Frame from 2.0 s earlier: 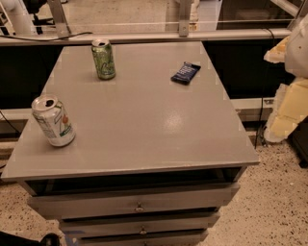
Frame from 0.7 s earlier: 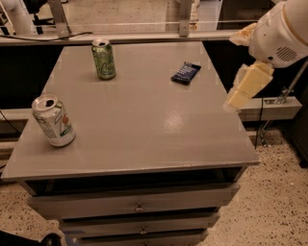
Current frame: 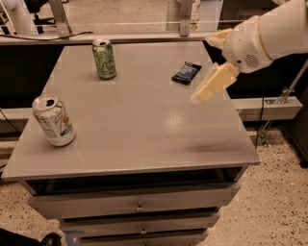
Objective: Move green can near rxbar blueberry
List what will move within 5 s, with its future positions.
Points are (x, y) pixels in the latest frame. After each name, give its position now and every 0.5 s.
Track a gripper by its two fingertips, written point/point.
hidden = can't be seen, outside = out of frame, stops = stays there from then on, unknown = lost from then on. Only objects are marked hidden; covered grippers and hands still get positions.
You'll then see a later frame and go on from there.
robot gripper: (194, 100)/(206, 39) (189, 98)/(203, 38) (184, 98)/(202, 39) (162, 96)/(187, 43) (140, 93)/(172, 47) (139, 93)/(171, 47) (130, 90)/(163, 48) (116, 84)/(150, 48) (102, 78)/(136, 45) (91, 72)/(119, 44) (89, 67)/(111, 47)

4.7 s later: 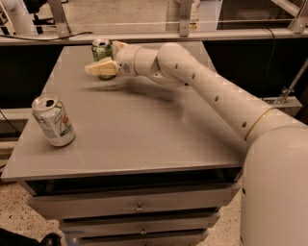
green can: (103, 60) (102, 61) (111, 64) (133, 68) (177, 67) (208, 66) (202, 66) (196, 66) (198, 65) (200, 64) (202, 64)
robot gripper: (87, 70)/(114, 43) (90, 66)/(109, 48) (100, 67)/(117, 53) (121, 70)/(140, 56) (164, 69)/(185, 57) (194, 68)/(217, 56) (189, 68)/(211, 56) (183, 68)/(205, 56) (185, 67)/(206, 56) (187, 65)/(209, 55) (189, 65)/(211, 55)

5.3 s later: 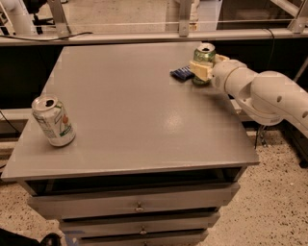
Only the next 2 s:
robot gripper: (191, 65)/(212, 55) (192, 68)/(222, 55) (192, 74)/(244, 52) (206, 74)/(258, 50) (217, 75)/(266, 51)

